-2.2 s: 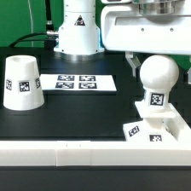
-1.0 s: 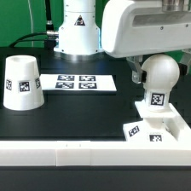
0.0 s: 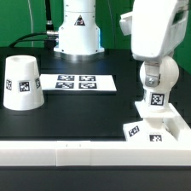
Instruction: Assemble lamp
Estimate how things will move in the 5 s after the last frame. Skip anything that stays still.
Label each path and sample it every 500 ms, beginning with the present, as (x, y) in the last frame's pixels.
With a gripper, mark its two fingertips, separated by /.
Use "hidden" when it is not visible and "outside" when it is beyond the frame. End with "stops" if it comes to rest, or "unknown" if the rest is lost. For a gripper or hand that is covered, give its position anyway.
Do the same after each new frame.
white lamp bulb: (159, 82) (159, 82) (159, 82) (159, 82) (158, 82) (155, 82) (158, 83) (158, 83) (155, 81) (151, 80) (148, 80)
white lamp base: (152, 127) (152, 127) (152, 127) (152, 127) (152, 127) (150, 126) (152, 127) (153, 128) (148, 126) (143, 125) (142, 125)
gripper: (155, 82)/(161, 72) (164, 83)/(154, 70) (171, 84)/(149, 71) (169, 83)/(146, 72) (166, 83)/(145, 72) (152, 83)/(153, 71) (149, 82)/(161, 73) (143, 80)/(169, 74) (136, 76)/(171, 76) (132, 73)/(169, 77) (128, 73)/(172, 78)

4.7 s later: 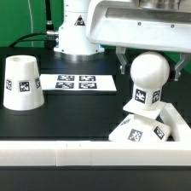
white lampshade: (23, 84) (23, 84) (23, 84) (23, 84) (23, 84) (23, 84) (23, 84) (23, 84) (23, 84) (23, 82) (41, 72)
gripper: (131, 73)/(168, 77) (128, 68)/(172, 71) (110, 44)/(151, 45) (112, 46)/(153, 46) (60, 45)/(97, 43) (53, 46)/(90, 45) (38, 48)/(72, 46) (21, 53)/(55, 51) (21, 63)/(52, 61) (32, 64)/(44, 63) (39, 63)/(41, 63)

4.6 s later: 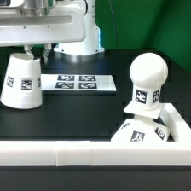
white lampshade: (23, 82) (45, 69) (68, 56) (85, 47) (101, 29) (129, 11) (146, 27) (153, 54) (149, 70) (147, 87) (147, 87)
gripper: (36, 64)/(40, 63) (41, 63)/(43, 63) (86, 36)/(88, 36) (99, 25)/(101, 25) (116, 6)/(119, 6) outside (173, 4)/(176, 4) (175, 29)/(178, 28) (170, 38)/(173, 38) (153, 42)/(188, 38) (146, 37)/(189, 32)

